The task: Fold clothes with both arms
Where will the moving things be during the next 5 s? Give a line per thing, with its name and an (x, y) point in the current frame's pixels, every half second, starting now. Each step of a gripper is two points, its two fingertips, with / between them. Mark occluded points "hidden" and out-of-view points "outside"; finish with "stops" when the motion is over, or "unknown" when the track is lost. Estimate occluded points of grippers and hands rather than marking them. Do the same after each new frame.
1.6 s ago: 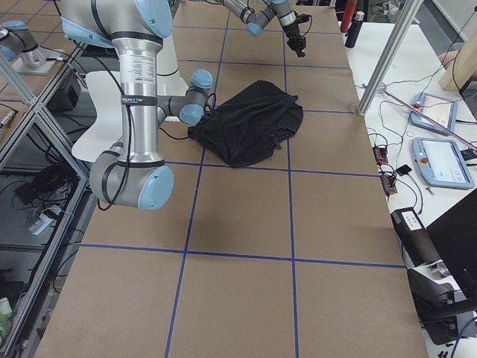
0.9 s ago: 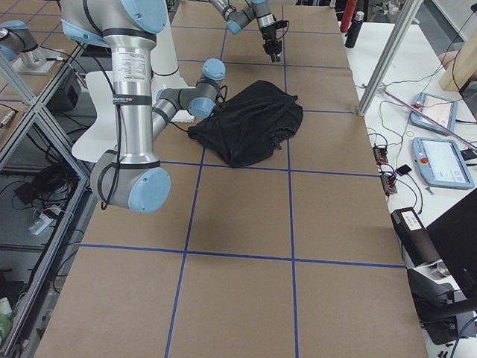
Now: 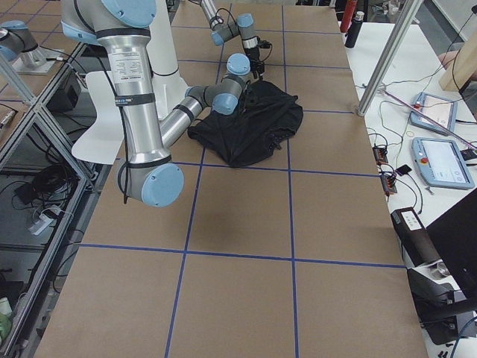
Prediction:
black garment: (250, 124) (250, 124) (250, 124) (251, 123) (256, 121) (273, 113) (290, 106) stops
robot's left gripper: (256, 79)/(261, 80) (256, 81)/(261, 82) (256, 81)/(260, 83) (258, 82)/(259, 83) (266, 77)/(266, 77) (296, 68)/(296, 68) (326, 72)/(326, 72) (335, 74)/(336, 74) (328, 68)/(332, 69) (307, 56)/(311, 56) (296, 48)/(299, 50)
robot's right gripper: (242, 101)/(228, 113) (244, 103)/(231, 115) (245, 105)/(231, 117) (245, 106)/(231, 118) (246, 105)/(232, 117) (250, 102)/(237, 114) (257, 101)/(243, 113) (259, 100)/(246, 113) (262, 95)/(250, 109) (255, 92)/(249, 108) (250, 99)/(252, 111)

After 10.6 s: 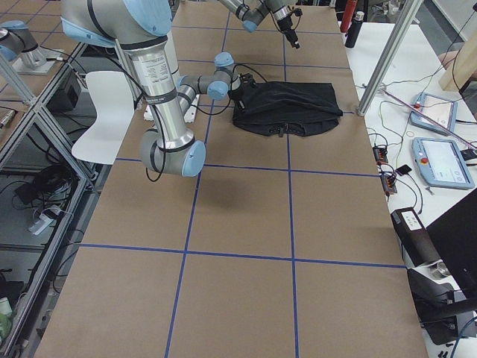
robot's right gripper: (243, 113)/(243, 113) (239, 117)/(239, 117) (232, 121)/(232, 121) (229, 124)/(229, 125) (227, 119)/(228, 125) (229, 115)/(226, 123) (232, 117)/(226, 125) (234, 120)/(227, 128) (236, 122)/(229, 130) stops

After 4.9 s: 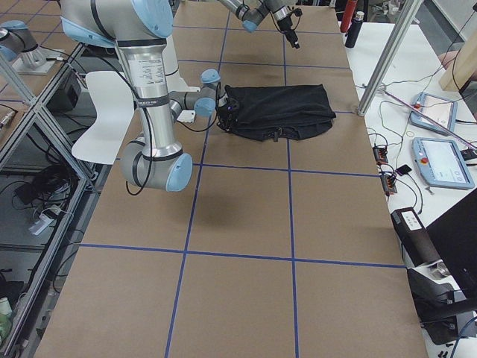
robot's left gripper: (294, 47)/(297, 49) (294, 47)/(297, 49) (287, 49)/(293, 48) (258, 60)/(266, 55) (237, 73)/(247, 70) (232, 82)/(241, 81) (230, 86)/(238, 86) (227, 87)/(234, 88) (227, 88)/(232, 89) (228, 88)/(228, 88) (225, 84)/(225, 84)
robot's right gripper: (236, 125)/(230, 133) (234, 129)/(233, 129) (234, 124)/(233, 124) (231, 122)/(231, 122) stops

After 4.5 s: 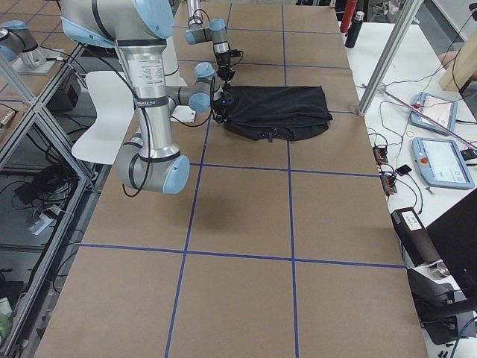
black garment: (276, 112) (273, 111) (267, 110) (265, 111) (267, 113) (273, 113) (278, 113) stops
robot's left gripper: (228, 88)/(228, 88) (225, 84)/(225, 84) (221, 79)/(221, 79) (218, 68)/(218, 68) (240, 66)/(240, 66) (265, 65)/(265, 65) (279, 66)/(280, 66) (289, 72)/(289, 72) (298, 77)/(299, 77) (308, 75)/(316, 74) (305, 69)/(311, 68)
robot's right gripper: (228, 122)/(228, 122) (228, 120)/(228, 121) (220, 115)/(219, 115) (212, 107)/(212, 107) (238, 105)/(238, 105) (264, 108)/(264, 108) (279, 112)/(278, 112) (288, 115)/(288, 115) (298, 117)/(297, 117) (316, 107)/(306, 114) (307, 100)/(294, 111)

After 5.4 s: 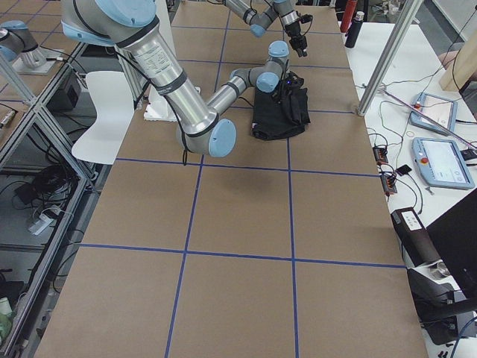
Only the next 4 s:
robot's left gripper: (301, 57)/(305, 57) (297, 44)/(300, 43) (295, 41)/(298, 41) (293, 41)/(296, 41) (292, 40)/(296, 40) (291, 39)/(295, 39) (289, 37)/(292, 37) stops
robot's right gripper: (288, 96)/(280, 105) (273, 99)/(273, 99) (275, 101)/(275, 101) (285, 102)/(285, 102) (304, 101)/(304, 101) (311, 91)/(311, 91) (288, 90)/(288, 90) (288, 95)/(288, 95) (301, 93)/(301, 93)

